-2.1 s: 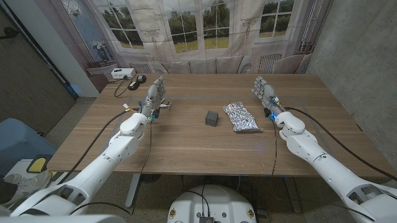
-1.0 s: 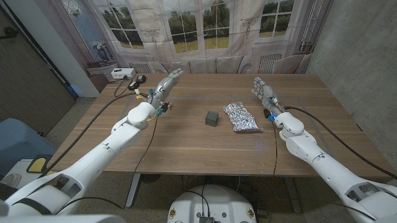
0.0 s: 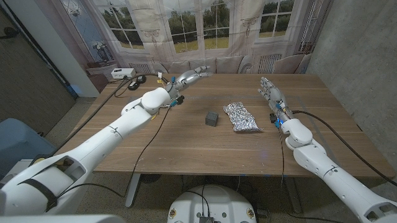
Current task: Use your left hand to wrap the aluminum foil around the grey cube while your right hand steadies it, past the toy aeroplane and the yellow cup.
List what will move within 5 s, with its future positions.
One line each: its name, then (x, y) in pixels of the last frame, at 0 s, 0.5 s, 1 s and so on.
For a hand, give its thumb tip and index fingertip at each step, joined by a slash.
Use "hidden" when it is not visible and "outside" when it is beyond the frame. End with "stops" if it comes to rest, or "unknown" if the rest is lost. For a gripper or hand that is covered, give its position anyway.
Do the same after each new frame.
left robot hand: (210, 74)/(208, 67) (220, 78)/(219, 67) (228, 83)/(227, 70) (234, 91)/(234, 76) (238, 100)/(239, 82) (239, 107)/(243, 90) (239, 113)/(243, 98) (240, 117)/(244, 103) (241, 121)/(245, 108) (242, 125)/(246, 113) (244, 128)/(247, 116)

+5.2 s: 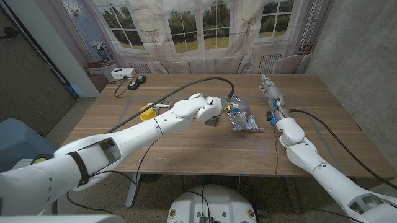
aluminum foil: (241, 117) (241, 117) (242, 117) (242, 117) (242, 115) (243, 114) (240, 104) (237, 98) (235, 101) (231, 107) (227, 112)
left robot hand: (245, 129)/(247, 118) (245, 131)/(249, 119) (244, 132)/(250, 120) (242, 131)/(250, 120) (241, 129)/(249, 119) (239, 126)/(247, 117) (236, 116)/(244, 107) (233, 110)/(241, 102) (230, 113)/(238, 105) (226, 119)/(234, 111) (221, 124)/(229, 115)
right robot hand: (259, 87)/(263, 75) (259, 87)/(262, 76) (259, 88)/(262, 76) (259, 88)/(262, 76) (259, 88)/(263, 76) (259, 88)/(263, 76) (257, 87)/(261, 75) (255, 86)/(259, 74) (254, 85)/(257, 74) (253, 86)/(256, 74) (252, 87)/(254, 75)

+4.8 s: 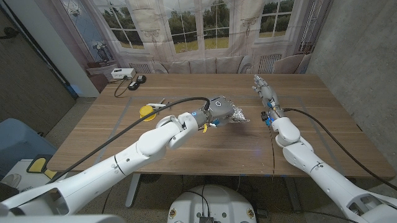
aluminum foil: (230, 110) (224, 112) (219, 113) (213, 114) (211, 115) (212, 116) (212, 116) (212, 116) (212, 116) (210, 118) (209, 119)
left robot hand: (224, 122)/(232, 114) (219, 125)/(227, 116) (216, 126)/(223, 117) (213, 127)/(219, 118) (213, 131)/(217, 120) (213, 133)/(218, 120) (214, 121)/(219, 109) (220, 110)/(216, 95) (219, 112)/(211, 95) (221, 117)/(213, 99) (223, 123)/(216, 103)

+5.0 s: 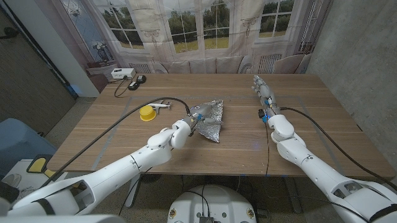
left robot hand: (223, 123)/(216, 103) (218, 125)/(217, 112) (215, 126)/(217, 116) (216, 126)/(215, 115) (218, 125)/(212, 113) (219, 125)/(209, 115) (217, 120)/(213, 105) (219, 124)/(214, 105) (220, 121)/(212, 105) (222, 113)/(212, 100) (223, 101)/(213, 90)

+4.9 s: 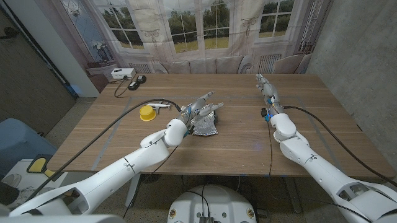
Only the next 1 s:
left robot hand: (223, 104)/(213, 92) (220, 90)/(212, 83) (213, 77)/(209, 73)

